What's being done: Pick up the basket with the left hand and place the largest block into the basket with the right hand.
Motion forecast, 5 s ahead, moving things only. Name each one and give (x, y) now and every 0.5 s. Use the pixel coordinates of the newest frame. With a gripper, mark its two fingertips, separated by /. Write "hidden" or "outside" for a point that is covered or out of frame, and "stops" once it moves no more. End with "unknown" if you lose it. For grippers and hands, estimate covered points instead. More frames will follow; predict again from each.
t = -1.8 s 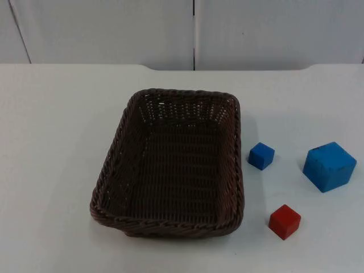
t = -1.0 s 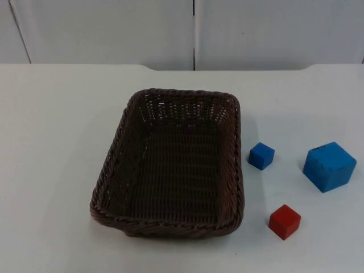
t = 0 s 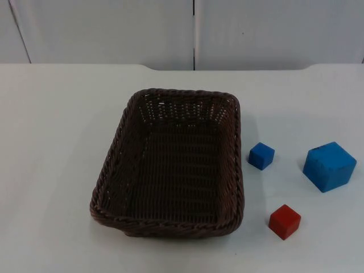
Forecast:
dark brown wicker basket: (172, 163) (172, 163) (172, 163) (172, 163) (172, 163) (172, 163) (172, 163) (168, 159) (162, 151) (156, 144) (137, 150)
robot's left gripper: outside outside/(7, 47) outside/(28, 35) (36, 84)/(89, 78) (74, 116)/(121, 110) (90, 136)/(134, 131) (107, 149)/(150, 147) (115, 149)/(140, 148) (127, 149)/(133, 149) (123, 125)/(129, 124) (81, 102)/(88, 100)

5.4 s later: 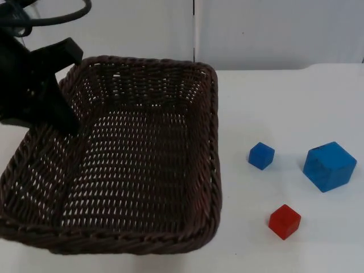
dark brown wicker basket: (119, 158) (119, 164) (118, 169) stops
robot's left gripper: (67, 132)/(74, 129) (59, 144)/(67, 141) stops
robot's right gripper: outside outside outside outside outside outside outside (344, 130)/outside (316, 151)/(363, 140) (297, 170)/(340, 158) (293, 172)/(335, 160)

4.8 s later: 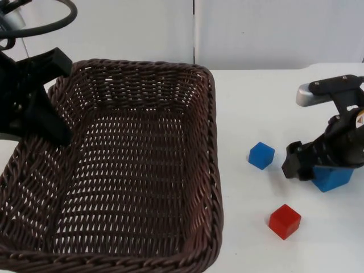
large blue cube: (329, 167) (329, 167) (333, 141) (363, 51) hidden hidden (277, 30) (210, 53) (155, 72) (152, 80) (154, 110)
robot's right gripper: (293, 172)/(335, 160) (297, 175)/(335, 164) (313, 143)/(338, 136) outside outside outside (233, 38)/(260, 24) (131, 62)/(158, 46) (126, 73)/(153, 58) (127, 103)/(152, 87) (122, 114)/(157, 93)

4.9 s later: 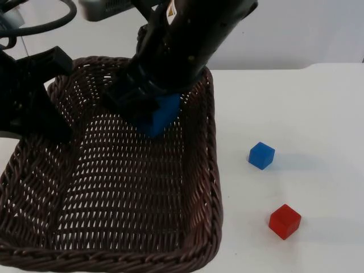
dark brown wicker basket: (116, 165) (115, 167) (113, 167) (112, 169) (111, 161) (146, 152) (162, 151) stops
large blue cube: (154, 107) (156, 116) (156, 116) (158, 117) (154, 110) (163, 108) (173, 115) stops
robot's left gripper: (58, 139)/(66, 136) (58, 140)/(66, 136) (58, 140)/(66, 136) (58, 139)/(66, 136) (57, 129)/(64, 127) (90, 138)/(96, 134) (113, 142)/(120, 137) (99, 146)/(136, 124) (76, 139)/(119, 121) (40, 123)/(91, 104) (7, 39)/(65, 19)
robot's right gripper: (126, 112)/(154, 95) (124, 112)/(164, 88) (147, 40)/(193, 19) (238, 64)/(282, 36) (299, 39)/(341, 11) (298, 37)/(340, 10) (298, 37)/(340, 9) (298, 37)/(340, 9) (298, 37)/(340, 9) (296, 30)/(339, 5) (295, 27)/(339, 5)

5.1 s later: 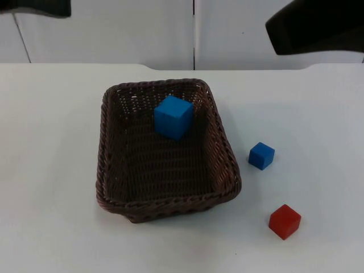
robot's right gripper: (295, 27)/(339, 5) (294, 26)/(339, 4) outside outside outside outside outside outside outside outside outside

